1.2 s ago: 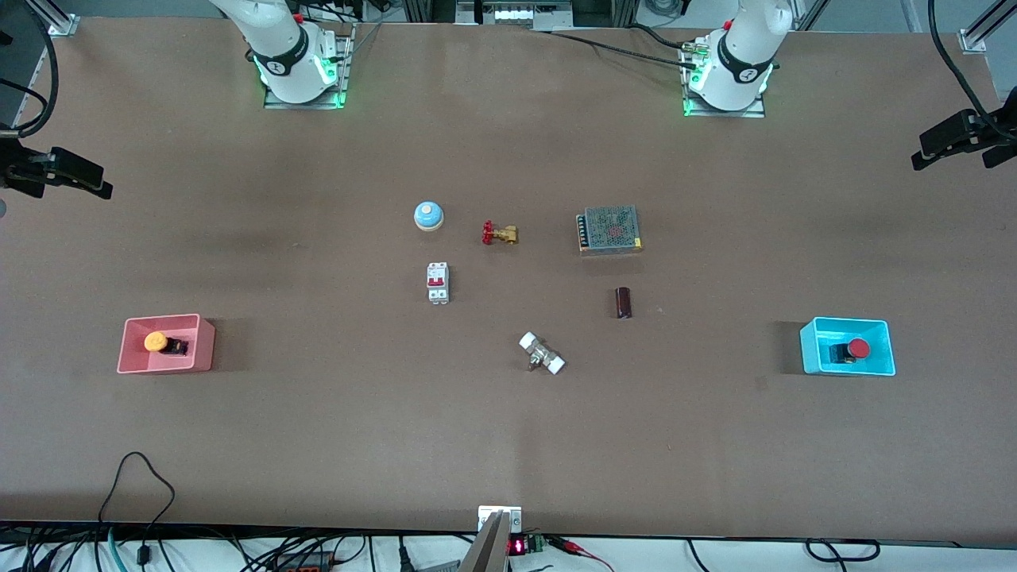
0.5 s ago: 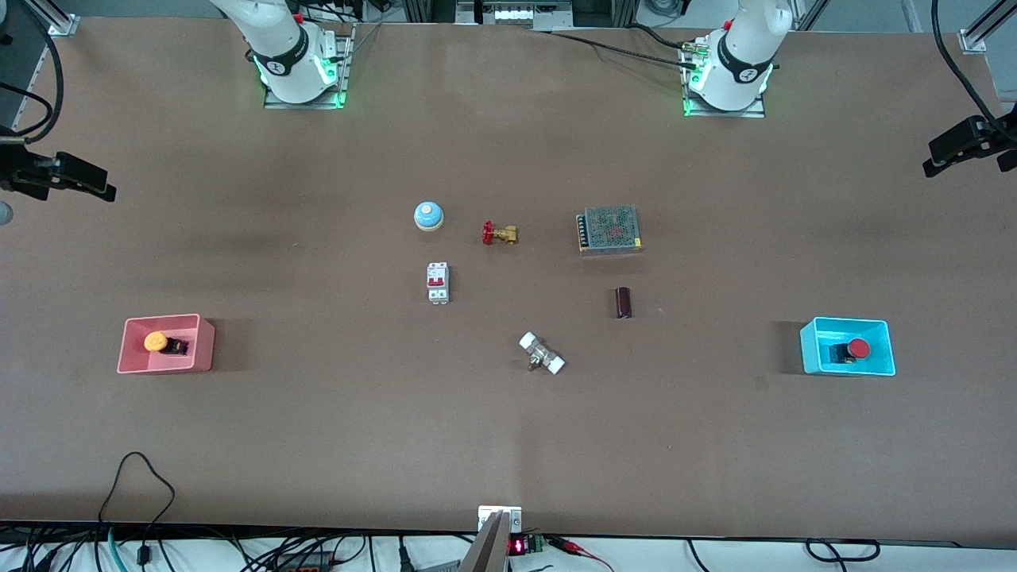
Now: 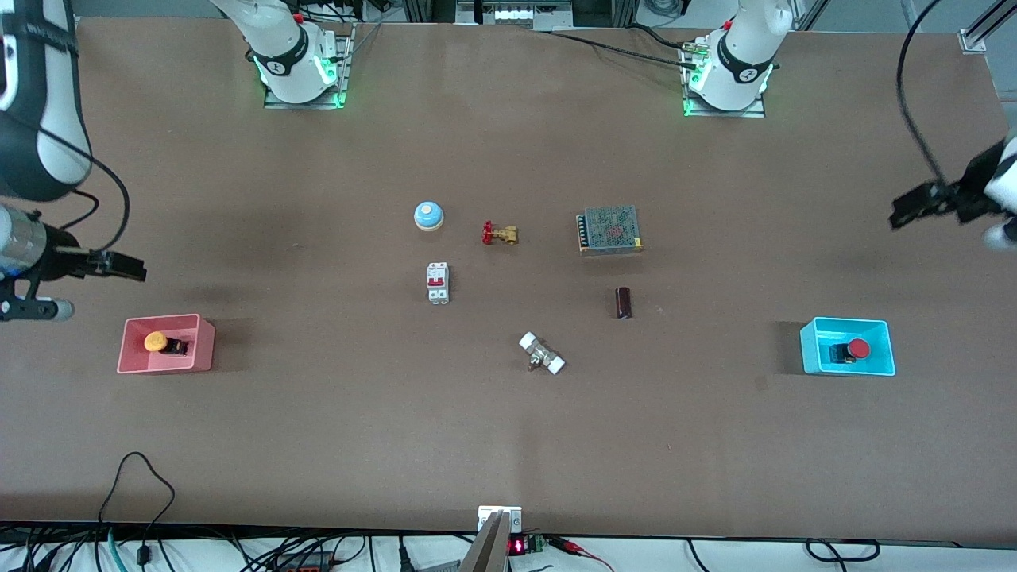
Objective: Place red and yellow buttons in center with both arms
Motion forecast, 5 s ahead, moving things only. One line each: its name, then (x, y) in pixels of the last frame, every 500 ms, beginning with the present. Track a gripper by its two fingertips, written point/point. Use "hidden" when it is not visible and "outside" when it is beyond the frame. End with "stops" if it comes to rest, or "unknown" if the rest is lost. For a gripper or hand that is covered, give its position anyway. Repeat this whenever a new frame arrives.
yellow push button: (164, 343) (164, 343) (164, 343) (164, 343) (164, 343) (164, 343) (164, 343) (155, 337) (142, 328) (175, 325) (271, 324)
robot's left gripper: (895, 222)/(957, 217) (856, 313)/(904, 312) (837, 338)/(881, 338) (828, 350)/(872, 353) (827, 351)/(862, 354) (843, 356)/(860, 357) (865, 352)/(883, 354) (739, 327)/(756, 328) (667, 303)/(683, 304) stops
robot's right gripper: (86, 271)/(141, 274) (107, 317)/(157, 320) (123, 337)/(171, 336) (130, 340)/(177, 338) (137, 347)/(183, 344) (147, 348)/(186, 346) (150, 347)/(182, 346) (157, 347)/(176, 346) (124, 339)/(145, 336) (158, 330)/(180, 324) (263, 332)/(284, 330)

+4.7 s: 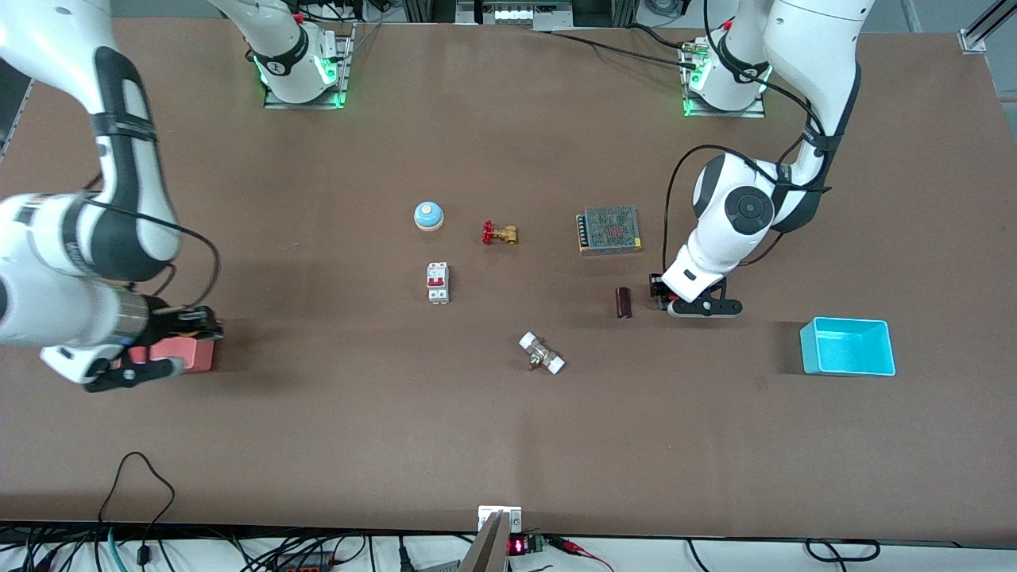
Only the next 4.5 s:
yellow push button: (207, 327) (299, 322) (345, 316) stops
robot's left gripper: (660, 299)/(676, 299) (659, 305)/(676, 305) (650, 304)/(691, 304) (685, 309)/(729, 307) (788, 302)/(840, 304) (852, 267)/(907, 270) (865, 240)/(921, 243) (876, 213)/(933, 215) (892, 177)/(957, 177) (898, 175)/(965, 173)
robot's right gripper: (194, 331)/(215, 327) (283, 328)/(303, 326) (327, 321)/(346, 321) (343, 319)/(362, 319) (342, 318)/(364, 319) (313, 320)/(359, 322) (246, 290)/(298, 295) (204, 275)/(259, 284) (81, 256)/(139, 264) (61, 225)/(121, 228)

